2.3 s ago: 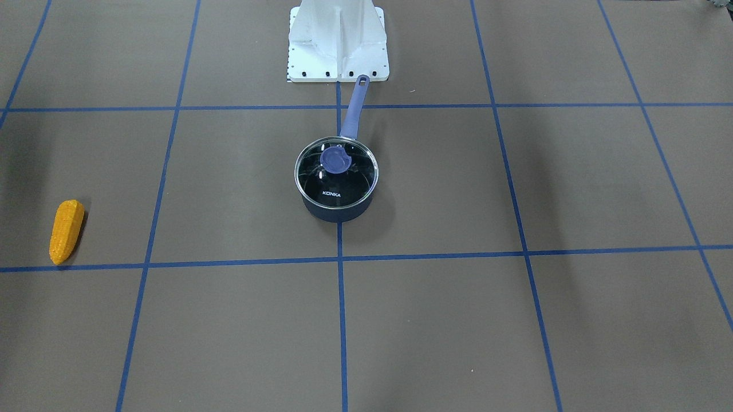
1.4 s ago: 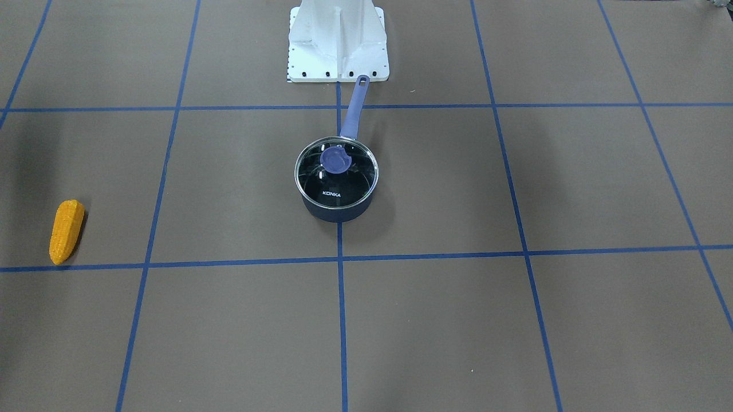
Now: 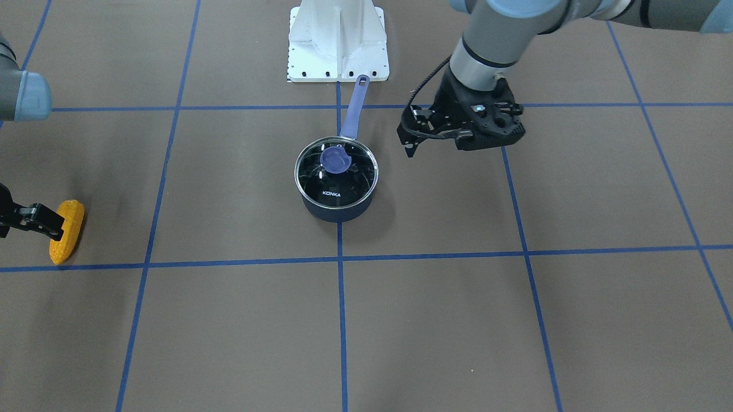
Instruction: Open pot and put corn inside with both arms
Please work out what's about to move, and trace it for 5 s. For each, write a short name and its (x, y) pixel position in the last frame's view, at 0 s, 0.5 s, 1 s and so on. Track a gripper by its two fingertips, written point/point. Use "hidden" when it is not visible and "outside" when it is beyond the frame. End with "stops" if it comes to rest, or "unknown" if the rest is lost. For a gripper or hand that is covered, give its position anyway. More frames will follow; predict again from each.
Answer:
yellow corn cob: (66, 231) (66, 231) (66, 231) (66, 231) (66, 231) (67, 232) (67, 233) (51, 242) (36, 250) (35, 250) (43, 251)
glass lid with blue knob: (336, 171) (336, 171) (336, 171) (336, 171) (336, 171) (336, 171) (336, 171) (336, 171) (336, 171) (340, 170) (354, 169)
robot's left gripper: (456, 149)/(411, 155) (388, 140)/(343, 147) (375, 140)/(330, 146) (364, 141)/(320, 147) (361, 144)/(317, 150) (360, 146)/(316, 152) (360, 148)/(317, 153) (356, 158)/(313, 163) (353, 166)/(312, 171) (353, 170)/(317, 175) (347, 172)/(322, 175)
robot's right gripper: (49, 247)/outside (45, 257)/outside (56, 257)/(8, 261) (57, 247)/(10, 252) (72, 239)/(26, 244) (85, 236)/(47, 241) (77, 237)/(55, 240) (55, 249)/(32, 252) (44, 259)/(18, 261) stops

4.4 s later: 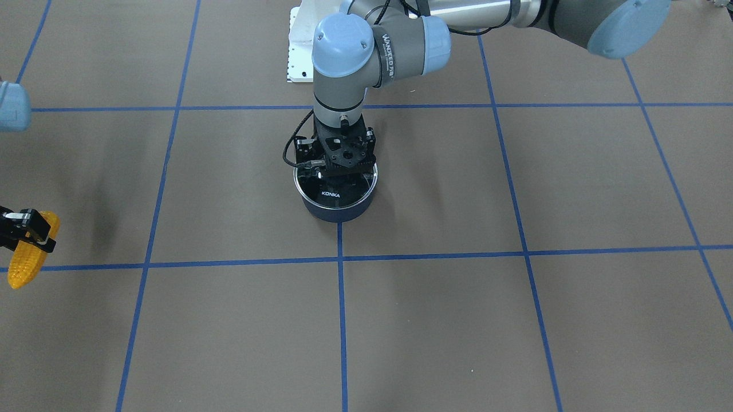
yellow corn cob: (32, 250) (40, 251) (49, 252) (84, 248) (181, 224) (251, 186) (276, 177) (301, 168) (307, 166) (315, 173) (322, 180)
glass lid with blue knob: (336, 171) (350, 170) (364, 169) (405, 171) (505, 181) (569, 189) (580, 196) (591, 202) stops
robot's left gripper: (353, 169)/(315, 174) (348, 172)/(322, 176) (349, 166)/(322, 169) (422, 167)/(395, 168) (530, 182)/(502, 180) (590, 189)/(563, 186) (609, 205)/(585, 200) (613, 207)/(589, 201) (617, 205)/(581, 196) (631, 202)/(592, 192) (636, 189)/(595, 180)
robot's right gripper: (42, 259)/(16, 261) (42, 259)/(16, 261) (43, 259)/(17, 261) (86, 261)/(61, 262) (201, 231)/(177, 230) (268, 192)/(245, 190) (302, 178)/(279, 175) (316, 174)/(293, 172) (321, 173)/(298, 171) (329, 178)/(307, 175) (332, 185)/(311, 182)

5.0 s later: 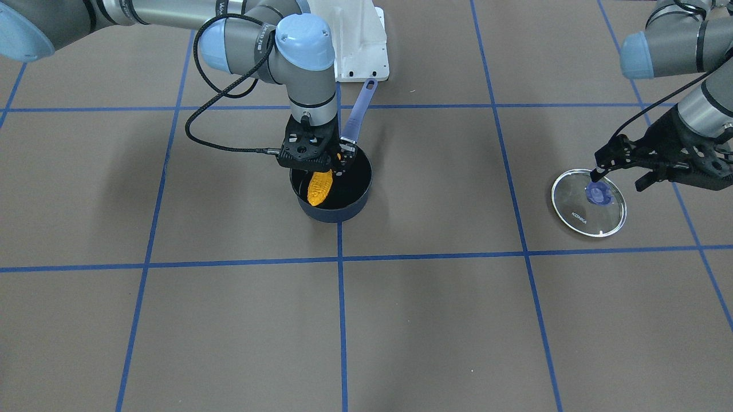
robot's left gripper: (636, 188)/(594, 179) (634, 184)/(591, 176) (651, 185)/(607, 176) (713, 193)/(664, 181) outside outside outside outside outside outside outside
robot's right gripper: (332, 185)/(312, 182) (334, 182)/(313, 180) (322, 192)/(277, 190) (196, 230)/(141, 236) (3, 250)/outside outside outside outside outside outside outside

